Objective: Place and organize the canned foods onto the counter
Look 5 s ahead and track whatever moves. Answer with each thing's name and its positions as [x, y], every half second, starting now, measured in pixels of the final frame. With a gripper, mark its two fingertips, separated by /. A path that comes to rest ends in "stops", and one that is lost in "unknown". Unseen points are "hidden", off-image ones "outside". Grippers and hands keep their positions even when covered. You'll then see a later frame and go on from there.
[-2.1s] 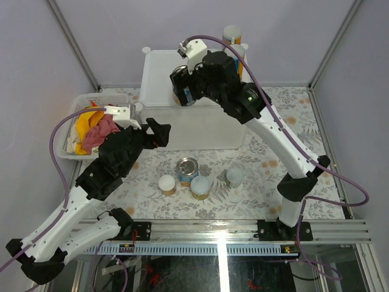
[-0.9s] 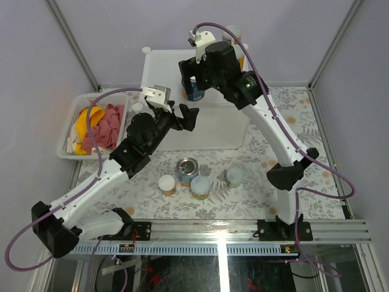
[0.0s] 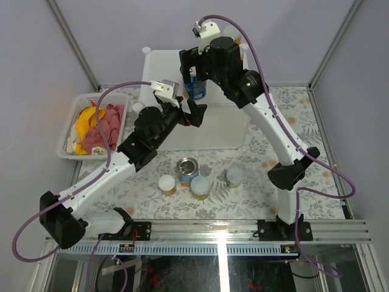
dark blue pull-tab can: [194, 80] [194, 80] [194, 78] [199, 75] [200, 69] [201, 63] [200, 56] stops
robot's left gripper: [184, 98]/[206, 104] [186, 93]/[208, 98] [184, 89]/[206, 91] [188, 86]/[207, 87] [192, 79]/[211, 79] [187, 74]/[206, 71] [188, 67]/[206, 64] [188, 65]/[208, 62] [185, 65]/[206, 62] [181, 69]/[203, 67] [158, 92]/[180, 89]
robot's right gripper: [181, 68]/[204, 60] [186, 57]/[211, 48] [195, 61]/[220, 51] [216, 75]/[241, 64] [229, 85]/[255, 74] [234, 85]/[261, 74] [234, 85]/[262, 74] [235, 85]/[263, 74] [234, 85]/[262, 75] [227, 95]/[252, 85] [211, 111]/[233, 102]

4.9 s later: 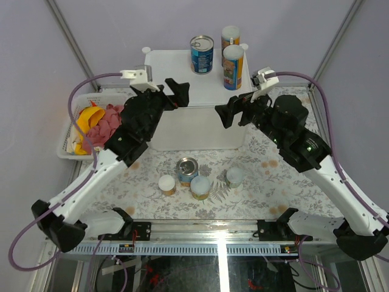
blue noodle soup can: [187, 172] [187, 172] [187, 172] [187, 172] [187, 172] [187, 172] [189, 172] [191, 172] [190, 165] [182, 147] [174, 122]
robot's left gripper: [163, 86]/[186, 83] [142, 124]/[163, 118] [139, 134]/[160, 127] [139, 136]/[160, 129] [138, 137]/[159, 131] [137, 139]/[159, 132] [137, 140]/[158, 134] [136, 140]/[157, 134] stops
robot's right gripper: [216, 106]/[238, 95] [195, 154]/[213, 143] [187, 170]/[204, 158] [182, 176]/[199, 164] [180, 174]/[196, 162] [178, 173]/[194, 160] [178, 172]/[193, 160] [182, 174]/[197, 161] [180, 167]/[196, 152] [172, 149]/[189, 133] [163, 120]/[184, 103]

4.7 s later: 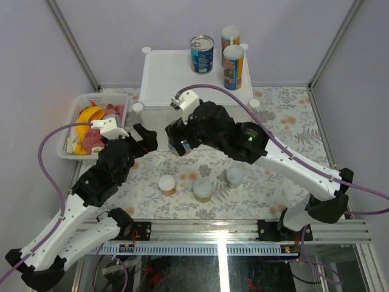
blue noodle soup can: [179, 140] [171, 113] [185, 99] [198, 86] [203, 81] [206, 79] [205, 79] [204, 79] [204, 78] [202, 77] [201, 76]
robot's left gripper: [135, 139]/[156, 132] [135, 136]/[157, 130] [143, 126]/[165, 122] [150, 119]/[172, 117] [154, 118]/[176, 116] stops
robot's right gripper: [170, 140]/[189, 124] [161, 114]/[182, 96] [171, 98]/[193, 83] [184, 82]/[208, 71] [191, 74]/[215, 66] [194, 71]/[218, 65] [192, 69]/[215, 64] [191, 68]/[214, 63] [191, 67]/[214, 63] stops

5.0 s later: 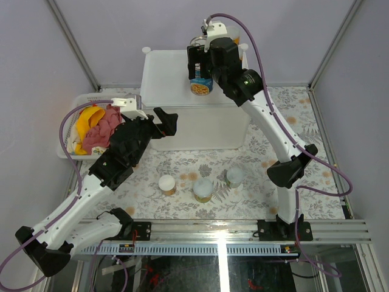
robot's left gripper: [155, 116]/[177, 114] [156, 116]/[177, 115] [156, 116]/[177, 115] [156, 116]/[177, 114] [155, 116]/[176, 114] [157, 124]/[177, 125] [163, 134]/[183, 137] [166, 137]/[185, 141] [167, 138]/[185, 143] [168, 140]/[186, 145] [168, 142]/[187, 146]
robot's right gripper: [189, 65]/[212, 61] [189, 65]/[212, 61] [189, 65]/[213, 61] [191, 63]/[215, 58] [183, 66]/[207, 58] [189, 98]/[214, 87] [220, 149]/[243, 143] [225, 169]/[248, 166] [225, 176]/[247, 174] stops

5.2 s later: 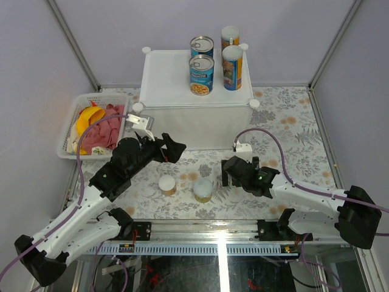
small green can with plastic lid: [234, 178] [235, 177] [233, 173] [224, 158] [200, 128] [174, 108] [165, 97] [172, 92] [174, 89] stops
robot's left gripper: [169, 142]/[187, 146] [169, 142]/[187, 146] [169, 142]/[187, 146] [163, 139]/[182, 142] [152, 129]/[172, 128] [145, 121]/[166, 118] [142, 118]/[164, 116] [142, 117]/[164, 116] [145, 116]/[168, 115] [147, 116]/[170, 115] [153, 113]/[176, 114]
robot's right gripper: [225, 177]/[246, 175] [228, 177]/[241, 175] [227, 175]/[242, 171] [217, 158]/[233, 152] [193, 127]/[210, 118] [159, 95]/[176, 86] [156, 99]/[173, 90] [163, 92]/[180, 84] [165, 88]/[182, 81] [162, 89]/[182, 81] [163, 84]/[184, 75]

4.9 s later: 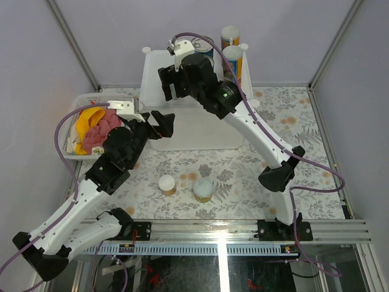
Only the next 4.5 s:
small green can with plastic lid: [173, 87] [173, 87] [173, 87] [173, 87] [171, 84] [170, 80] [172, 74] [175, 65] [176, 61] [176, 60]
robot's left gripper: [151, 114]/[174, 114] [161, 109]/[184, 110] [163, 98]/[186, 99] [161, 94]/[184, 94] [158, 87]/[178, 87] [160, 81]/[175, 82] [162, 74]/[175, 75] [166, 65]/[179, 65] [166, 60]/[179, 60] [161, 62]/[182, 61]
robot's right gripper: [162, 87]/[183, 78] [177, 80]/[198, 72] [200, 84]/[219, 76] [208, 90]/[223, 83] [206, 89]/[220, 83] [204, 89]/[218, 83] [204, 88]/[217, 82] [208, 90]/[221, 85] [214, 90]/[227, 85] [213, 91]/[227, 85]

